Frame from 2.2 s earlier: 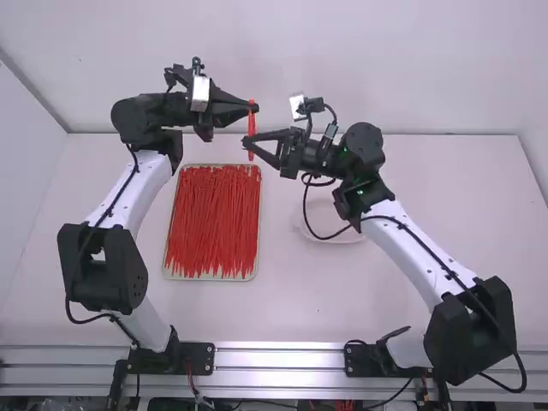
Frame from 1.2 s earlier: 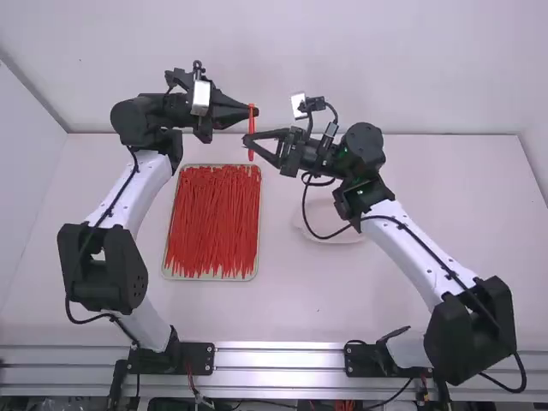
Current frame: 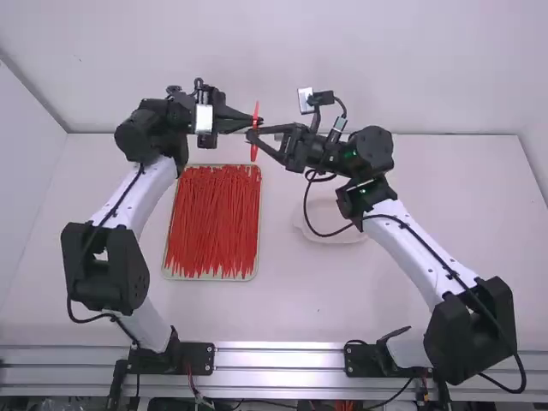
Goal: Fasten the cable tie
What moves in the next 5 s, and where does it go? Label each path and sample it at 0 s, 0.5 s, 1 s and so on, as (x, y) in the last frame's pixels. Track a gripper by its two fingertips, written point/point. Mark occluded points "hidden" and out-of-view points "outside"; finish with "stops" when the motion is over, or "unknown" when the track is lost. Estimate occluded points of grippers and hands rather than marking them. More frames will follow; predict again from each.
red cable tie: (254, 133) (260, 133) (259, 136) (270, 146) (279, 153) (280, 153) (281, 153) (284, 152) (287, 153) (290, 144) (298, 149)
robot's left gripper: (262, 122)/(262, 122) (268, 127)/(268, 127) (266, 126)/(266, 126) (276, 136)/(276, 136) (288, 144)/(288, 144) (289, 143)/(289, 143) (289, 143)/(289, 143) (293, 142)/(293, 142) (296, 143)/(296, 143) (295, 157)/(295, 157) (297, 170)/(297, 170)
robot's right gripper: (250, 133)/(250, 133) (257, 129)/(257, 129) (265, 137)/(264, 125) (283, 117)/(283, 115) (283, 117)/(282, 118) (277, 122)/(276, 123) (279, 123)/(279, 123) (284, 120)/(284, 120) (285, 119)/(285, 119) (285, 98)/(285, 98) (293, 77)/(293, 75)

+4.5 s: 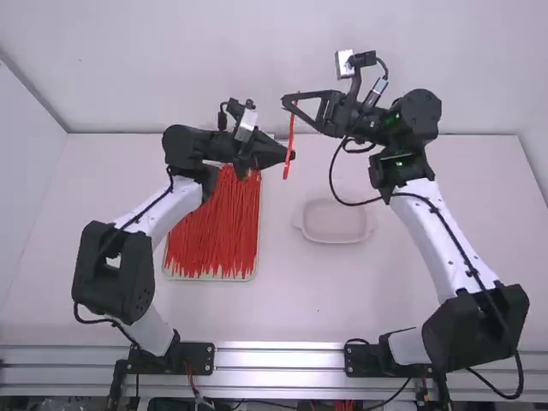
red cable tie: (290, 144) (298, 149) (287, 131) (278, 111) (278, 100) (278, 90) (279, 86) (280, 83) (286, 86) (300, 99) (314, 112)
robot's left gripper: (295, 157)/(295, 157) (297, 170)/(297, 170) (283, 168)/(283, 168) (272, 136)/(272, 136) (279, 131)/(279, 131) (279, 127)/(279, 127) (281, 128)/(281, 128) (281, 128)/(281, 128) (281, 128)/(281, 128) (282, 117)/(279, 136) (268, 125)/(267, 137)
robot's right gripper: (285, 98)/(285, 98) (293, 77)/(293, 75) (307, 85)/(311, 88) (285, 115)/(294, 115) (275, 111)/(279, 107) (270, 113)/(273, 111) (272, 111)/(273, 110) (272, 110)/(272, 110) (272, 110)/(272, 110) (281, 110)/(281, 110) (308, 128)/(308, 128)

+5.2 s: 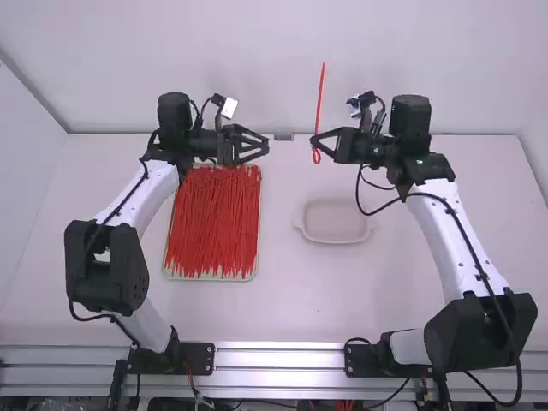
red cable tie: (319, 117) (331, 150) (341, 180) (341, 195) (342, 207) (346, 214) stops
robot's left gripper: (267, 142)/(268, 150) (255, 169)/(267, 177) (252, 173)/(265, 184) (251, 173)/(265, 184) (249, 171)/(262, 182) (226, 169)/(245, 180) (205, 167)/(232, 177) (198, 171)/(224, 177) (177, 174)/(195, 177) (165, 195)/(169, 195) (172, 222)/(172, 222)
robot's right gripper: (313, 140)/(313, 140) (323, 165)/(323, 165) (336, 199)/(336, 199) (339, 205)/(343, 206) (327, 201)/(355, 208) (340, 202)/(371, 209) (346, 204)/(378, 210) (380, 210)/(408, 216) (380, 240)/(395, 240) (391, 234)/(395, 234) (393, 234)/(393, 234)

